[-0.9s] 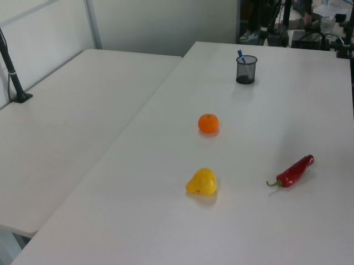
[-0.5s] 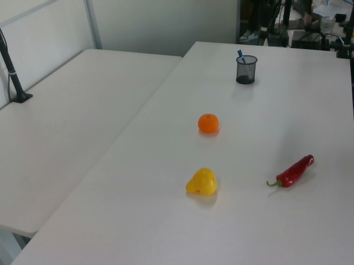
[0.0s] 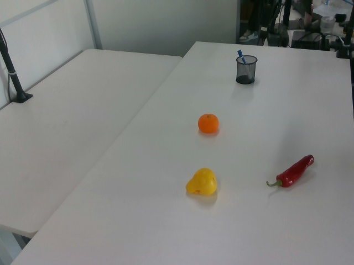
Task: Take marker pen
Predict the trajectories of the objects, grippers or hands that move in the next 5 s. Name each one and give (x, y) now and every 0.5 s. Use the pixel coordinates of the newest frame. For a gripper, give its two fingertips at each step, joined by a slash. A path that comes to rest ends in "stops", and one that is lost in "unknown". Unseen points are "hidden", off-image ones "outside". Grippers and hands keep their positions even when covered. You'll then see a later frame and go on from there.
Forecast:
blue and white marker pen: (246, 65) (246, 65) (246, 65) (246, 65) (246, 65) (246, 65) (246, 63) (246, 55) (251, 27) (263, 28) (268, 66)
gripper: (269, 30)/(262, 38) (268, 25)/(260, 32) (260, 18)/(249, 27) (256, 23)/(244, 32) (251, 35)/(240, 42) (246, 46)/(236, 52) (239, 53)/(237, 55) (239, 43)/(236, 45) (245, 11)/(242, 12) (251, 13)/(249, 14) (253, 52)/(251, 54)

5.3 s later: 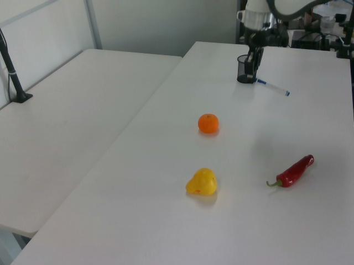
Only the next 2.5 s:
blue and white marker pen: (270, 87) (260, 120) (256, 130) (254, 135) stops
gripper: (251, 80)/(250, 82) (241, 114)/(240, 116) (239, 123)/(237, 126) (240, 113)/(235, 125) (257, 71)/(252, 81) (282, 30)/(276, 38)

